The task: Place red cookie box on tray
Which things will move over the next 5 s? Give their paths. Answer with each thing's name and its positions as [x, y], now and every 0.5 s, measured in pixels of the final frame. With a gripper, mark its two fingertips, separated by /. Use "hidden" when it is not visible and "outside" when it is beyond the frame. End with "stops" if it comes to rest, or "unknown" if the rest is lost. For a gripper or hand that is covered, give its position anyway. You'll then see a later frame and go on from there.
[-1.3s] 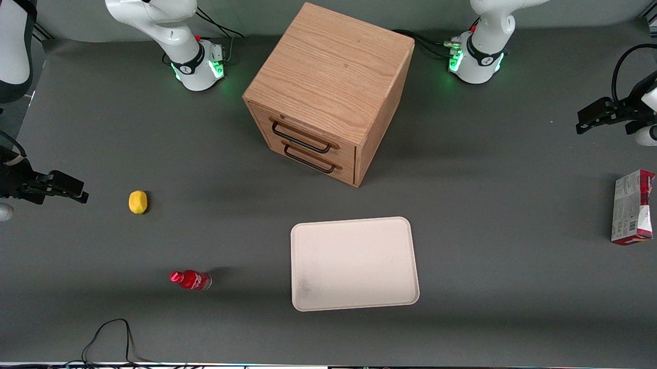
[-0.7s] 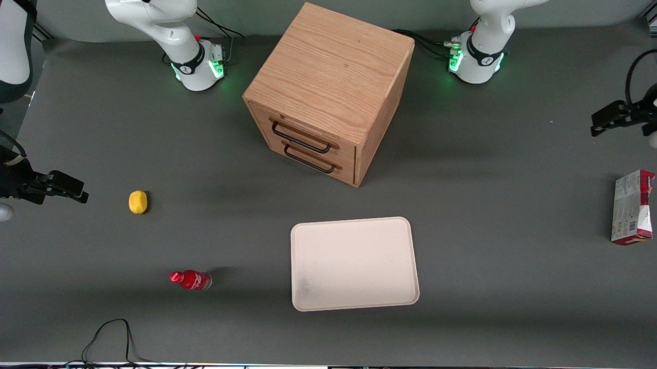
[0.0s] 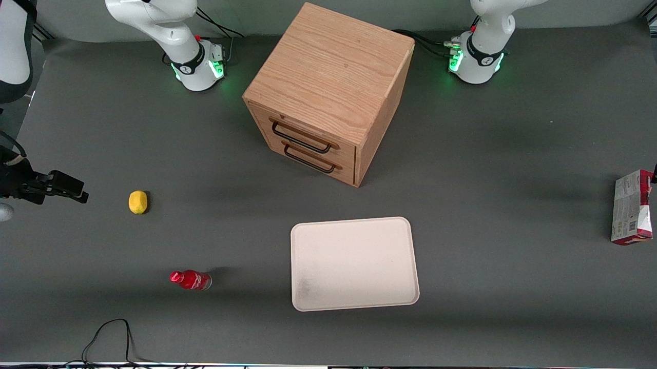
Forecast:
red cookie box: [632, 207] [632, 207] [633, 207] [636, 208] [645, 207] [607, 204] [514, 216] [433, 235] [407, 246] [403, 250] [402, 251]
gripper: [654, 181]/outside [640, 203]/outside [627, 208]/[646, 216] [635, 212]/[638, 213] [644, 215]/[646, 216] [618, 208]/[620, 209] [512, 219]/[514, 219] [429, 242]/[431, 242] [406, 251]/[407, 251] [400, 254]/[406, 254] [387, 257]/[414, 254]

